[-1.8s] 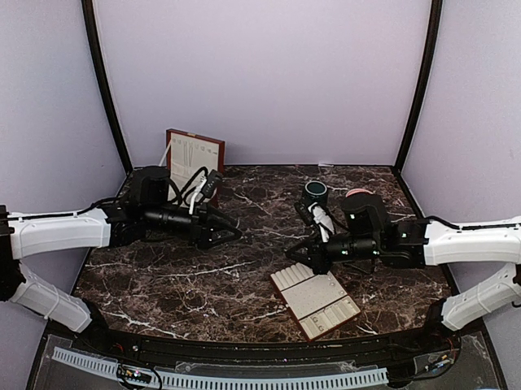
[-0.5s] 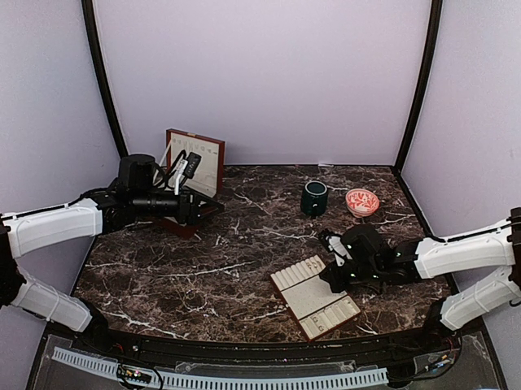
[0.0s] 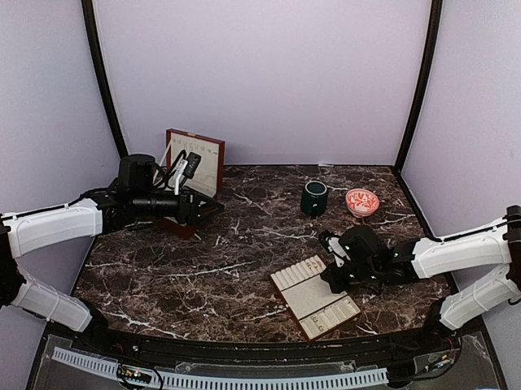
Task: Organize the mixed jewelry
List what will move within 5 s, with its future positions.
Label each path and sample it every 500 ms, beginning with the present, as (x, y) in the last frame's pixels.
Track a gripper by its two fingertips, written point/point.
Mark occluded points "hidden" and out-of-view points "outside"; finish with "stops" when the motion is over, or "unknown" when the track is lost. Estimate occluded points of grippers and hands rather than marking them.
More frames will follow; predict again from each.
robot's left gripper: (213, 201)/(222, 208) (213, 201)/(222, 208) (213, 201)/(222, 208) (213, 201)/(222, 208) (213, 201)/(222, 208) (213, 201)/(222, 208) (210, 200)/(220, 206) (175, 205)/(191, 206) (167, 205)/(184, 206) stops
robot's right gripper: (323, 275)/(324, 274) (323, 275)/(324, 274) (323, 275)/(324, 274) (324, 275)/(325, 275) (324, 276)/(324, 276) (321, 272)/(330, 268) (313, 268)/(318, 266) (252, 274)/(260, 269) (208, 307)/(214, 299) (209, 319)/(212, 315) (206, 320)/(209, 316)

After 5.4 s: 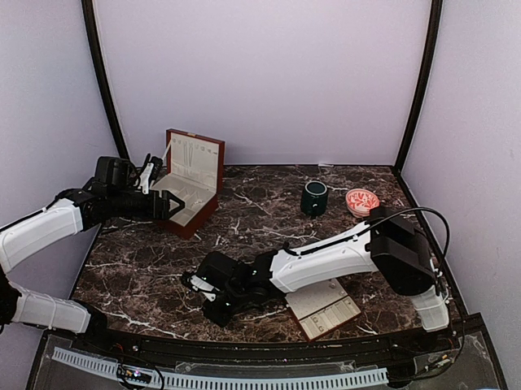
small stud earring: (207, 317) (219, 303) (247, 273) (268, 249) (274, 243) (275, 243) (275, 244) (274, 247) (273, 253) stops
robot's left gripper: (167, 203)/(184, 204) (167, 202)/(184, 204) (196, 210)/(204, 220) (251, 245)/(257, 264) (274, 237)/(280, 252) (278, 244)/(280, 248) (278, 249)/(278, 251) (275, 251)/(275, 252) (273, 259)/(273, 260) stops
robot's right gripper: (206, 317)/(207, 316) (216, 309)/(216, 309) (248, 274)/(248, 274) (275, 249)/(275, 249) (279, 247)/(279, 247) (278, 246)/(278, 246) (280, 246)/(282, 248) (283, 240)/(290, 242) (275, 251)/(282, 251) (270, 252)/(275, 252) (271, 251)/(272, 251)

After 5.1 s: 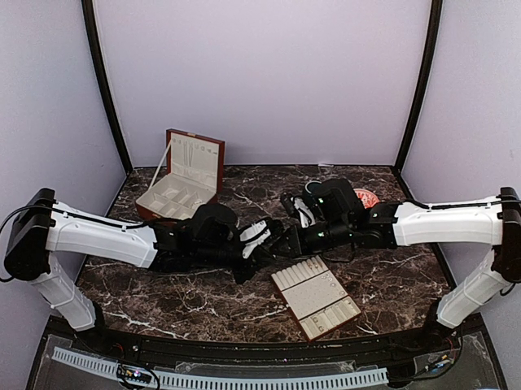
small stud earring: (273, 254) (289, 252) (316, 270) (320, 274) (324, 276) (323, 276) (323, 277) (323, 277) stops
robot's left gripper: (274, 261)/(275, 261) (264, 255)/(273, 275) (215, 205)/(227, 212) (184, 193)/(197, 196) stops
robot's right gripper: (271, 251)/(272, 251) (288, 247)/(289, 247) (317, 268)/(318, 268) (325, 272)/(326, 272) (325, 273)/(326, 272) (324, 273)/(324, 273) (325, 274)/(326, 274) (325, 274)/(326, 274) (325, 275)/(325, 275) (323, 276)/(330, 275) (328, 277)/(330, 276)

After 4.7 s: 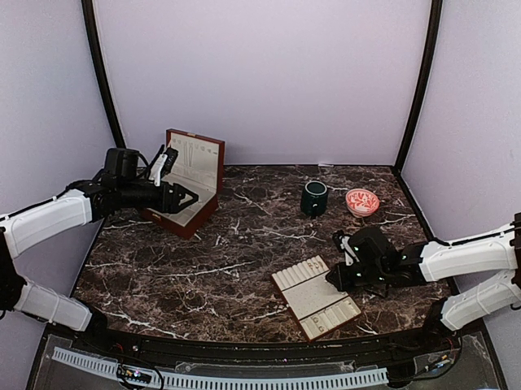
silver bangle: (194, 299) (194, 299) (194, 299) (194, 299) (194, 299) (194, 299) (193, 298) (194, 293) (211, 271) (226, 256) (233, 230)
robot's left gripper: (185, 194)/(197, 198) (184, 195)/(196, 198) (177, 192)/(190, 196) (160, 196)/(176, 196) (154, 193)/(170, 193) (153, 192)/(170, 192) (153, 193)/(170, 192) (153, 192)/(170, 192) (153, 192)/(170, 192) (172, 193)/(182, 197) (203, 218)/(209, 230)
robot's right gripper: (327, 277)/(331, 276) (328, 277)/(330, 276) (324, 262)/(336, 260) (280, 247)/(295, 242) (218, 274)/(225, 268) (196, 286)/(200, 282) (198, 293)/(201, 290) (203, 287)/(203, 287) (218, 259)/(218, 259) (238, 249)/(238, 249) (245, 220)/(245, 220)

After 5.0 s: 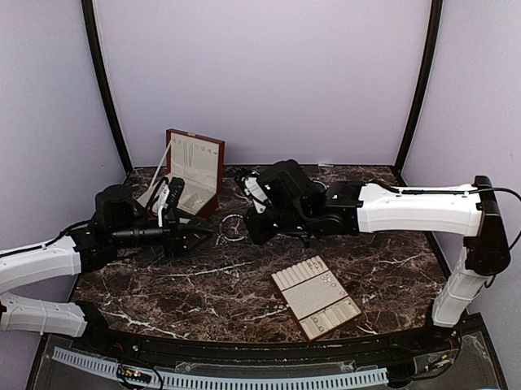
silver bangle: (234, 227) (236, 229) (238, 230) (232, 226) (225, 226) (215, 233) (202, 247) (196, 260) (181, 216) (180, 205) (181, 210)
robot's left gripper: (206, 222)/(211, 233) (227, 241)/(232, 248) (215, 230)/(223, 239) (219, 226)/(228, 226) (224, 224)/(225, 224) (219, 218)/(220, 218) (202, 244)/(204, 245) (199, 269)/(200, 270) (176, 209)/(178, 209) (178, 204)/(179, 203) (179, 214)/(181, 214)
robot's right gripper: (245, 220)/(245, 220) (248, 220)/(248, 220) (252, 225)/(252, 225) (244, 219)/(244, 219) (242, 219)/(242, 219) (245, 234)/(264, 223) (253, 227)/(279, 214) (262, 224)/(288, 212) (284, 203)/(311, 196) (296, 188)/(321, 185) (295, 190)/(321, 188)

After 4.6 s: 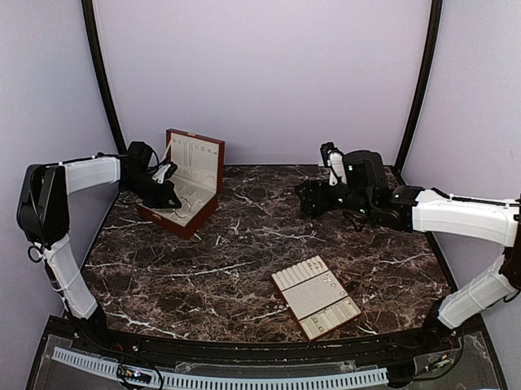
red-brown jewelry box: (183, 184) (183, 184) (183, 184) (183, 185) (191, 191) (205, 200) stops
silver bangle: (182, 208) (180, 211) (178, 213) (178, 214) hidden (186, 220) stops
robot's left gripper: (179, 206)/(180, 206) (179, 216)/(182, 216) (169, 208)/(185, 210) (180, 215)/(196, 216) (205, 224)/(220, 226) (251, 229)/(264, 231) (195, 181)/(211, 183) (174, 192)/(192, 193) (174, 192)/(191, 193) (174, 193)/(191, 194) (182, 200)/(197, 202)
robot's right gripper: (296, 189)/(322, 186) (296, 190)/(321, 188) (295, 190)/(320, 188) (299, 189)/(323, 189) (302, 193)/(326, 192) (297, 208)/(320, 205) (257, 252)/(277, 244) (234, 274)/(250, 266) (234, 281)/(242, 276) (230, 282)/(235, 279) (238, 264)/(238, 264)

